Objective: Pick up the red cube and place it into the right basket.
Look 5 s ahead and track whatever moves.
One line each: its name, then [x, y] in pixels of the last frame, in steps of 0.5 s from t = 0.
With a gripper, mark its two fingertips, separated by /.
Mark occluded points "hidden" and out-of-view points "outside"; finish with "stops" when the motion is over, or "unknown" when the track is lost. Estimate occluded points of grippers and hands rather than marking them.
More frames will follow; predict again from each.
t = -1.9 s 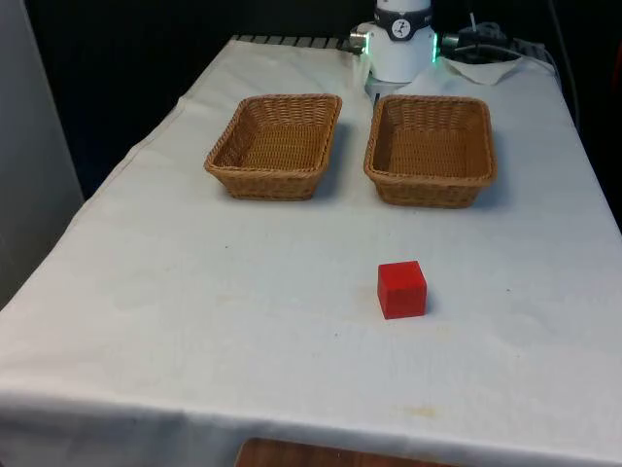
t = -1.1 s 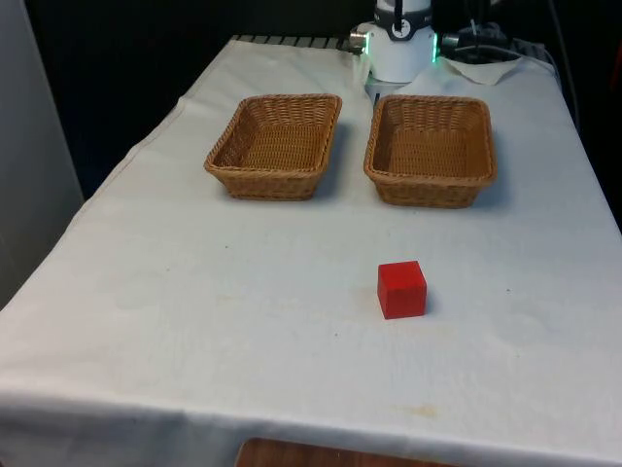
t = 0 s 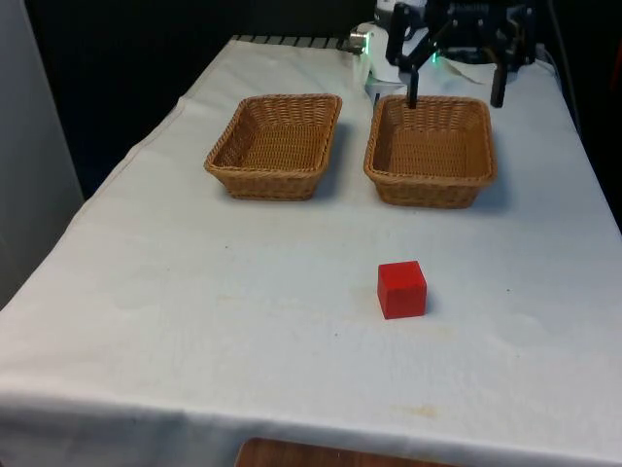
red cube: [401, 290] [401, 290] [401, 290] [401, 290] [401, 290] [401, 290] [401, 290] [398, 291] [395, 254] [380, 211] [358, 171]
black two-finger gripper: [411, 107]/[496, 106] [405, 153]/[490, 154] [400, 203]/[482, 203] [390, 242]/[469, 241] [372, 265]/[449, 262] [354, 289]/[429, 283] [365, 304]/[429, 298] [374, 310]/[423, 304] [372, 271]/[419, 266] [357, 228]/[404, 222] [336, 188]/[383, 182]

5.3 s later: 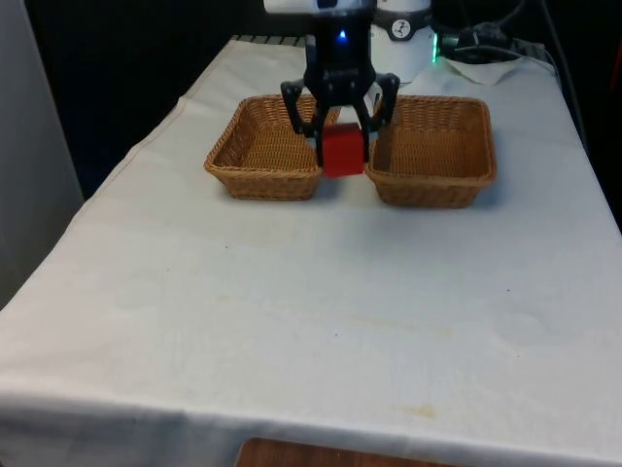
red cube: [342, 150] [327, 126] [317, 115] [308, 117] [300, 119] [293, 119] [287, 124] [284, 133] [287, 145] [289, 151] [289, 151]
black two-finger gripper: [320, 165]/[366, 161] [305, 140]/[350, 136] [296, 129]/[339, 125] [288, 132]/[330, 129] [280, 132]/[321, 130] [275, 130]/[314, 128] [269, 135]/[306, 134] [267, 144]/[303, 143] [261, 144]/[309, 143] [262, 135]/[319, 134] [271, 126]/[330, 122]

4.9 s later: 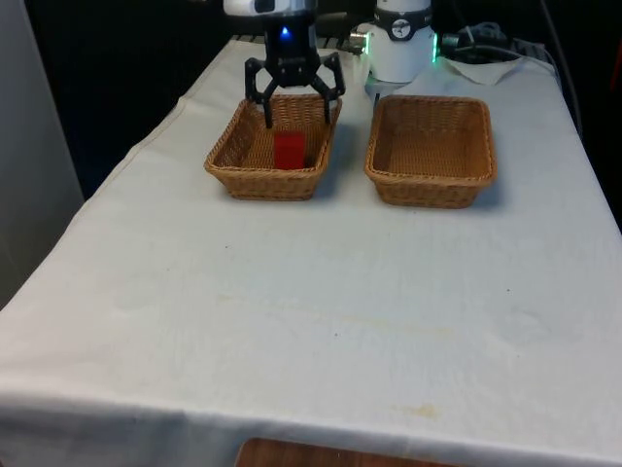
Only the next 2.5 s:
black two-finger gripper: [269, 127]/[328, 124] [278, 122]/[340, 118] [286, 119]/[351, 114] [306, 128]/[374, 124] [326, 138]/[398, 133] [338, 144]/[412, 139]

